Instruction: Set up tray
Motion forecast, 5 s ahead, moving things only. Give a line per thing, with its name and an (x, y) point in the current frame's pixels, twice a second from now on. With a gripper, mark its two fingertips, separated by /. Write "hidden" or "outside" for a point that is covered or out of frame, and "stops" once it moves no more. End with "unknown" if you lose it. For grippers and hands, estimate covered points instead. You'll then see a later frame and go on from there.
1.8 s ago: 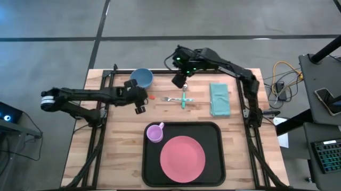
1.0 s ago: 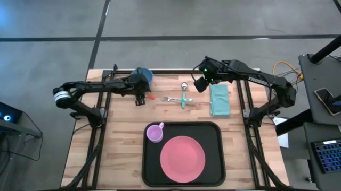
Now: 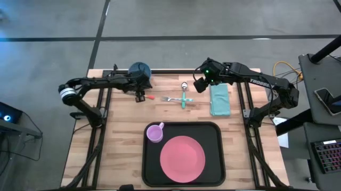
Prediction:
blue bowl: (140, 73) (140, 73) (140, 73) (140, 73) (138, 72) (143, 75) (164, 104) (177, 146) (181, 160) (185, 159) (188, 158)
robot's left gripper: (142, 85)/(143, 90) (143, 81)/(144, 86) (142, 80)/(143, 86) (142, 81)/(143, 86) (141, 81)/(142, 82) (142, 88)/(142, 88) (164, 111)/(164, 111) (170, 158)/(170, 158) (173, 168)/(173, 168) (178, 165)/(174, 168) (174, 153)/(169, 158)
robot's right gripper: (199, 82)/(205, 78) (200, 82)/(205, 78) (200, 82)/(205, 79) (200, 82)/(205, 79) (200, 81)/(206, 78) (200, 82)/(206, 78) (204, 85)/(209, 82) (211, 99)/(217, 97) (209, 107)/(215, 105) stops

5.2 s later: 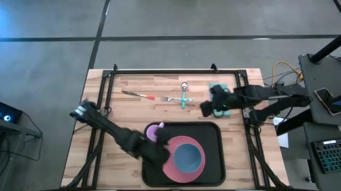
teal cloth napkin: (220, 99) (220, 99) (220, 99) (220, 99) (220, 99) (219, 99) (219, 100) (218, 103) (219, 110) (222, 120) (220, 139)
robot's left gripper: (169, 145)/(165, 153) (138, 115)/(141, 123) (131, 107)/(135, 110) (130, 101)/(135, 105) stops
robot's right gripper: (200, 107)/(205, 105) (178, 98)/(182, 94) (185, 99)/(187, 93) (204, 102)/(210, 99) (222, 94)/(228, 95) (222, 92)/(228, 93) (220, 93)/(224, 93) (219, 94)/(219, 94) (219, 98)/(219, 98) (224, 114)/(224, 114) (222, 133)/(223, 133)

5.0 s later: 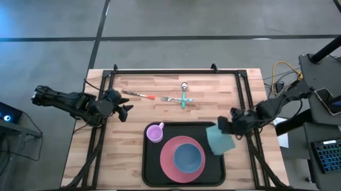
teal cloth napkin: (220, 139) (209, 146) (211, 140) (210, 141) (209, 142) (208, 141) (208, 141) (208, 141) (208, 141) (208, 142) (206, 152)
robot's right gripper: (222, 133)/(223, 133) (213, 143)/(213, 143) (215, 128)/(215, 128) (213, 132)/(214, 132) (207, 127)/(212, 125) (213, 154)/(215, 150) (205, 177)/(207, 171) (202, 175)/(203, 171) (197, 176)/(198, 171) (217, 147)/(221, 144) (204, 162)/(206, 160)

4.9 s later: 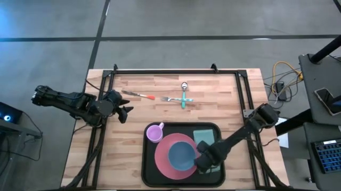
teal cloth napkin: (206, 151) (206, 153) (207, 155) (212, 153) stops
robot's left gripper: (130, 102)/(134, 107) (130, 102)/(134, 107) (130, 102)/(134, 107) (130, 102)/(134, 107) (130, 102)/(134, 107) (130, 103)/(134, 108) (131, 106)/(134, 112) (129, 121)/(130, 127) (143, 147)/(143, 147) (157, 155)/(157, 155) (159, 153)/(159, 153)
robot's right gripper: (208, 159)/(210, 157) (211, 149)/(213, 148) (211, 156)/(212, 154) (210, 152)/(212, 150) (201, 150)/(202, 147) (195, 148)/(196, 144) (195, 134)/(197, 132) (186, 119)/(188, 117) (184, 107)/(185, 105) (186, 103)/(186, 102) (186, 101)/(187, 100)

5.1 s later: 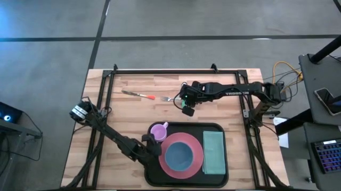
fork with teal handle: (177, 99) (177, 99) (177, 99) (177, 99) (177, 99) (177, 99) (177, 99) (177, 99) (177, 100) (178, 100) (189, 115)
robot's left gripper: (159, 152)/(159, 152) (157, 150)/(157, 150) (159, 151)/(159, 151) (153, 151)/(153, 151) (139, 139)/(139, 140) (130, 130)/(133, 132) (123, 124)/(125, 125) (123, 123)/(125, 125) (124, 123)/(126, 125) (124, 123)/(126, 125) (126, 119)/(128, 121)
robot's right gripper: (186, 101)/(187, 99) (186, 99)/(187, 98) (187, 97)/(187, 96) (185, 100)/(186, 99) (181, 101)/(182, 96) (175, 97)/(178, 91) (176, 102)/(178, 96) (177, 104)/(178, 98) (177, 102)/(178, 100) (177, 100)/(177, 100) (191, 98)/(191, 98)

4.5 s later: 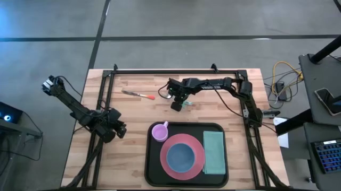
fork with teal handle: (178, 100) (189, 115) (200, 131) (209, 145) (209, 152) (209, 155) stops
robot's left gripper: (124, 123)/(126, 125) (126, 119)/(128, 121) (126, 118)/(128, 119) (129, 120)/(131, 122) (129, 121)/(131, 122) (129, 121)/(131, 122) (129, 121)/(131, 122) (129, 121)/(131, 122) (133, 110)/(134, 113) (139, 98)/(139, 101) (141, 93)/(141, 96)
robot's right gripper: (177, 100)/(177, 100) (191, 98)/(191, 98) (206, 128)/(207, 128) (210, 148)/(211, 148) (209, 153)/(210, 153) (209, 157)/(212, 157) (204, 158)/(210, 158) (212, 136)/(218, 135) (205, 120)/(209, 118) stops

